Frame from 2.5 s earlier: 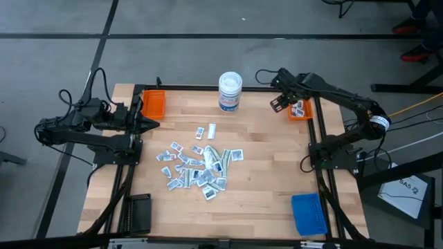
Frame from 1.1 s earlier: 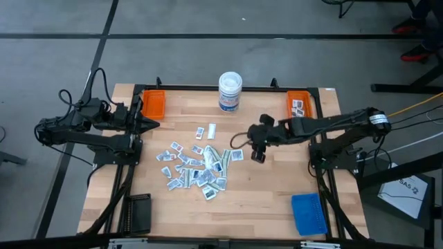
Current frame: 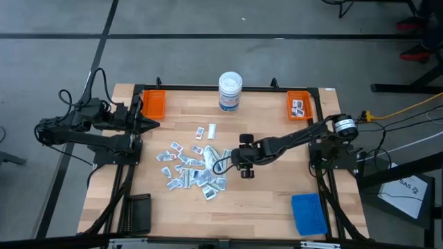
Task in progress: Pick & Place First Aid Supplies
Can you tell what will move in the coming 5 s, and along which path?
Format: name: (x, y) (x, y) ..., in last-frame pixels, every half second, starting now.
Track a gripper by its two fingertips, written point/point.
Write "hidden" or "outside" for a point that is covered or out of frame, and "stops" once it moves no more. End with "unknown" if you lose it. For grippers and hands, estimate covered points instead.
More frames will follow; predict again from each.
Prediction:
white square sachet: hidden hidden hidden hidden hidden (245, 141) (249, 139) (254, 137) (265, 118) (276, 103) hidden
robot's right gripper: (237, 160)/(237, 153) (235, 161)/(235, 154) (237, 160)/(237, 155) (238, 157)/(238, 157) (240, 152)/(240, 152) (245, 144)/(245, 144) (251, 139)/(251, 139) (254, 143)/(254, 143) (258, 119)/(258, 119) (279, 103)/(279, 103) (295, 101)/(295, 101)

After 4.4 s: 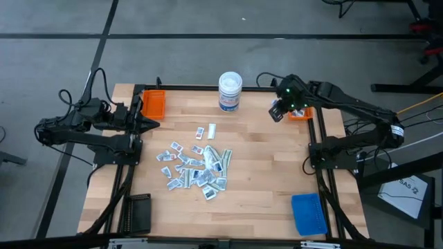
white square sachet: (276, 103) hidden hidden hidden (302, 112) stops
robot's right gripper: (275, 105)/(276, 105) (292, 100)/(293, 100) (295, 106)/(296, 106) (294, 107)/(296, 107) (292, 108)/(298, 106) (278, 107)/(282, 105) (252, 124)/(255, 120) (230, 158)/(230, 152) (216, 172)/(216, 166) (201, 178)/(200, 172) (197, 180)/(196, 175)

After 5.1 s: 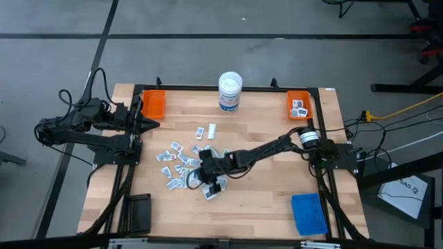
pale blue square sachet: hidden hidden hidden hidden (203, 176) (218, 197) hidden hidden hidden hidden hidden
robot's right gripper: (197, 178)/(196, 172) (199, 180)/(198, 174) (200, 173)/(200, 171) (199, 172)/(199, 172) (203, 176)/(203, 176) (222, 200)/(222, 200) (252, 213)/(252, 213) (283, 206)/(283, 206) (303, 207)/(303, 207) (309, 210)/(309, 210) (309, 213)/(311, 210)

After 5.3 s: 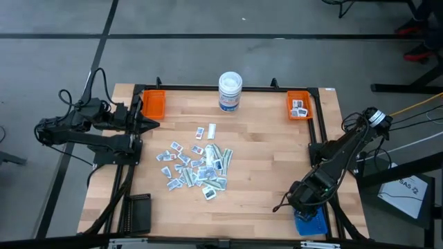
robot's right gripper: (310, 216)/(314, 209) (290, 204)/(294, 197) (249, 175)/(250, 166) (224, 172)/(225, 164) (219, 163)/(221, 156) (218, 165)/(220, 158) (218, 164)/(219, 159) (218, 163)/(218, 163) (214, 165)/(214, 161) (215, 171)/(215, 163) (217, 171)/(216, 164)

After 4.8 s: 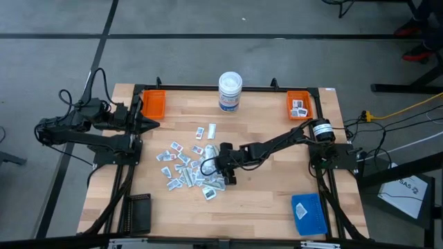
sachet with dark blue label: (218, 169) (218, 169) (217, 166) (217, 171) (226, 183) (235, 193) hidden hidden hidden hidden hidden
robot's right gripper: (216, 171)/(216, 164) (217, 169)/(217, 166) (216, 167)/(216, 165) (215, 171)/(215, 168) (223, 181)/(223, 179) (242, 202)/(241, 200) (268, 223)/(268, 221) (295, 217)/(296, 216) (309, 207)/(310, 206) (312, 209)/(313, 208) (310, 211)/(314, 205)

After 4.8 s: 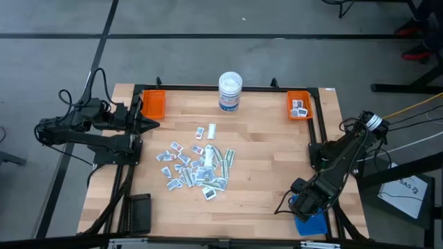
robot's right gripper: (311, 209)/(313, 207) (305, 210)/(310, 204) (270, 193)/(274, 187) (229, 165)/(230, 156) (223, 141)/(226, 133) (223, 141)/(225, 133) (225, 152)/(225, 143) (230, 153)/(231, 145) (233, 161)/(233, 154) (231, 167)/(231, 159) (229, 167)/(229, 159)

